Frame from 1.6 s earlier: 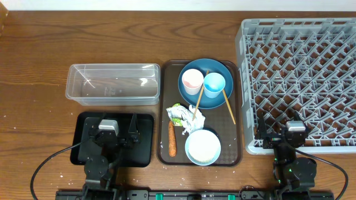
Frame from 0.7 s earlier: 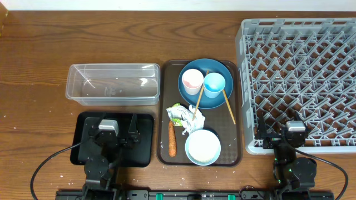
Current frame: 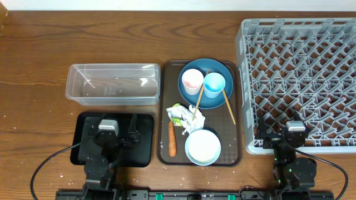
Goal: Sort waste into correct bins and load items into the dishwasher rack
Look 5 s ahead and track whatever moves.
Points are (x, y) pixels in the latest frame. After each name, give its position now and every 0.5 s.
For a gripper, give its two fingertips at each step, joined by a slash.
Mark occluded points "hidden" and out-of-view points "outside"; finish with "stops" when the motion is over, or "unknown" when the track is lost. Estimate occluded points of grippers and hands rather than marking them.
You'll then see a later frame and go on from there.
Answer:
robot's left gripper: (107, 113)/(134, 114) (107, 113)/(134, 114) (107, 113)/(134, 114) (107, 113)/(134, 114) (109, 113)/(136, 115) (107, 111)/(137, 116) (119, 79)/(148, 84) (149, 88)/(170, 91) (155, 92)/(177, 93) (156, 96)/(179, 97) (157, 98)/(179, 98)

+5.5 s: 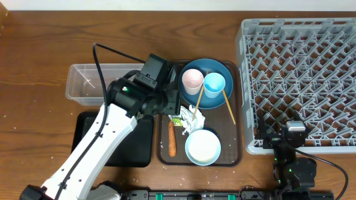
crumpled white napkin: (180, 114) (180, 114) (180, 114) (180, 114) (180, 114) (180, 114) hidden (172, 102) (153, 95) (140, 93) (137, 92)
robot's left gripper: (161, 102)/(179, 104) (171, 115)/(188, 118) (179, 118)/(186, 119) (182, 118)/(183, 118) (174, 104)/(181, 104) (175, 122)/(186, 122) (181, 121)/(181, 121) (170, 103)/(171, 103) (137, 81)/(138, 81) (124, 80)/(138, 75) (131, 98)/(156, 91)

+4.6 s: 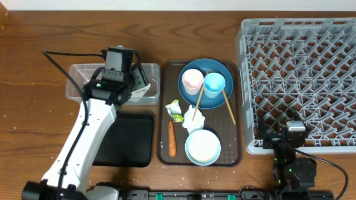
robot's left gripper: (122, 80)/(140, 73) (140, 104)/(166, 100) (162, 115)/(189, 115) (164, 113)/(190, 108) (166, 114)/(188, 110) (167, 117)/(188, 114) (171, 116)/(185, 114) (177, 114)/(180, 114) (179, 104)/(180, 104) (139, 78)/(140, 78) (132, 89)/(146, 83)

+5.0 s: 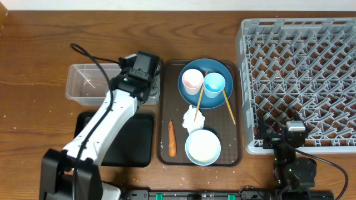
robot's left gripper: (133, 88)/(145, 83) (145, 87)/(158, 83) (175, 106)/(183, 106) (185, 116)/(192, 115) (191, 118)/(198, 118) (188, 117)/(202, 117) (187, 117)/(201, 117) (192, 119)/(194, 119) (184, 106)/(185, 106) (145, 82)/(146, 82) (120, 80)/(132, 74)

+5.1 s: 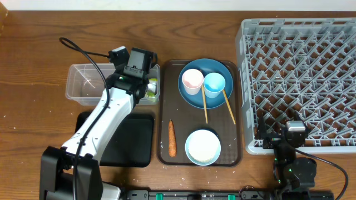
orange carrot: (172, 138) (172, 138) (172, 138) (172, 138) (172, 139) (166, 138) (140, 134) (118, 137) hidden (103, 141) (103, 141)
robot's left gripper: (118, 79)/(132, 72) (132, 99)/(149, 94) (155, 132)/(169, 131) (165, 137)/(176, 137) (168, 140)/(173, 140) (170, 136)/(174, 136) (128, 136)/(133, 134) (111, 138)/(119, 134) (111, 129)/(124, 124) (156, 132)/(167, 131) (199, 143)/(210, 146)

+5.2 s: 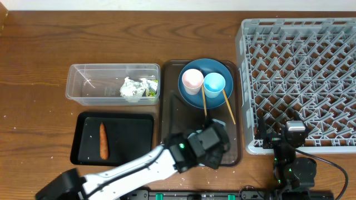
light blue bowl: (202, 147) (201, 147) (194, 145) (180, 142) (151, 131) (134, 131) (129, 128) (126, 127) (129, 126) (133, 126) (135, 124)
white rice: hidden hidden hidden (180, 143) (151, 133) (133, 133) (126, 133) (121, 133) (121, 138) (124, 142) (125, 144)
robot's left gripper: (211, 151)/(221, 155) (211, 151)/(221, 156) (210, 151)/(211, 152) (196, 147)/(197, 147) (168, 134)/(169, 134) (151, 128)/(152, 128) (138, 123)/(138, 123) (128, 121)/(128, 120) (132, 119)/(132, 119) (134, 117)/(134, 116) (135, 117)/(135, 117)

